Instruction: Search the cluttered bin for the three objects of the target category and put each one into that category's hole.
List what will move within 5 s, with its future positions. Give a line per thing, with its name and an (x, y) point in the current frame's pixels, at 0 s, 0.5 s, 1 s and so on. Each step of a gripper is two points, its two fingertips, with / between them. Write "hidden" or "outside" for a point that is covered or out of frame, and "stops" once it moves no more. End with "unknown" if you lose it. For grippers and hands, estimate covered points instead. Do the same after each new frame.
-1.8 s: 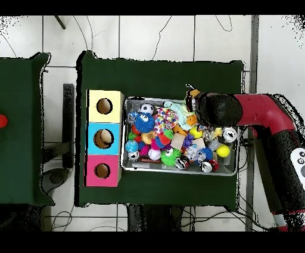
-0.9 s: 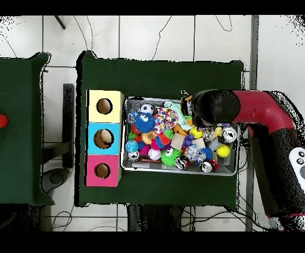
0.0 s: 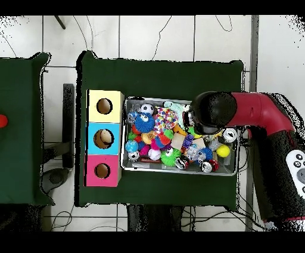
green spiky ball with eyes: (197, 127) (188, 130) (183, 131) stops
gripper: (197, 120)/(197, 120) (191, 121)/(202, 119) (191, 120)/(201, 118) (190, 103)/(200, 102) (189, 91)/(200, 91) (180, 94)/(190, 94) (172, 103)/(181, 102) (172, 112)/(182, 110) (173, 114)/(183, 113) (170, 113)/(180, 112) (170, 116)/(179, 115)

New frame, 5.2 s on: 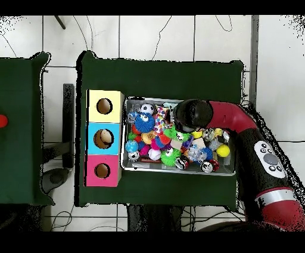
gripper: (171, 117)/(180, 116) (174, 117)/(183, 116) (177, 115)/(181, 114) (179, 114)/(179, 114) (179, 113)/(179, 113) (186, 113)/(186, 113) (191, 112)/(191, 112) (190, 111)/(190, 111) (189, 115)/(189, 115) (188, 104)/(188, 104) (183, 92)/(183, 92)

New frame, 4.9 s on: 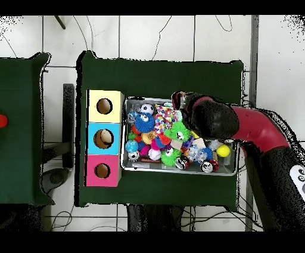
small brown teddy bear keychain: (180, 99) (172, 91) (164, 89) (151, 90) (142, 95) hidden hidden hidden hidden hidden hidden
gripper: (185, 95)/(185, 95) (177, 87)/(177, 87) (171, 85)/(171, 85) (156, 85)/(156, 85) (145, 91)/(145, 91) (143, 99)/(143, 99) (141, 100)/(141, 100) (135, 113)/(136, 113) (132, 132)/(132, 132) (130, 148)/(130, 148) (123, 157)/(123, 157)

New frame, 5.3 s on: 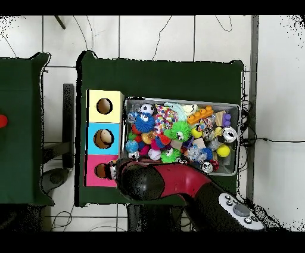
gripper: (116, 163)/(117, 162) (103, 172)/(103, 172) (100, 172)/(100, 172) (103, 168)/(103, 168) (108, 169)/(108, 169) (107, 169)/(108, 169) (107, 169)/(107, 169) (101, 169)/(108, 168) (101, 169)/(108, 168) (105, 169)/(107, 169) (109, 169)/(109, 169)

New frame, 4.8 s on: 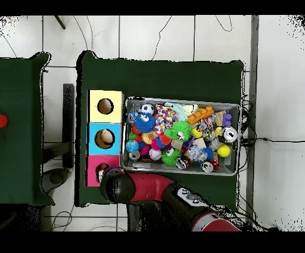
gripper: (109, 169)/(109, 169) (109, 170)/(109, 170) (111, 170)/(111, 170) (121, 168)/(121, 168) (131, 156)/(131, 156) (150, 140)/(150, 140) (166, 125)/(166, 125) (171, 121)/(171, 121) (175, 129)/(175, 129) (180, 129)/(180, 129) (181, 127)/(181, 127)

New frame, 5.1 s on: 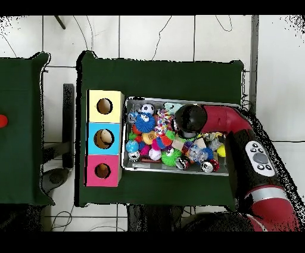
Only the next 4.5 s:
gripper: (182, 126)/(182, 126) (197, 119)/(197, 119) (204, 114)/(204, 114) (196, 112)/(196, 112) (190, 116)/(190, 116) (199, 119)/(199, 119) (205, 118)/(205, 118) (213, 120)/(213, 120) (217, 122)/(217, 122) (217, 122)/(217, 122)

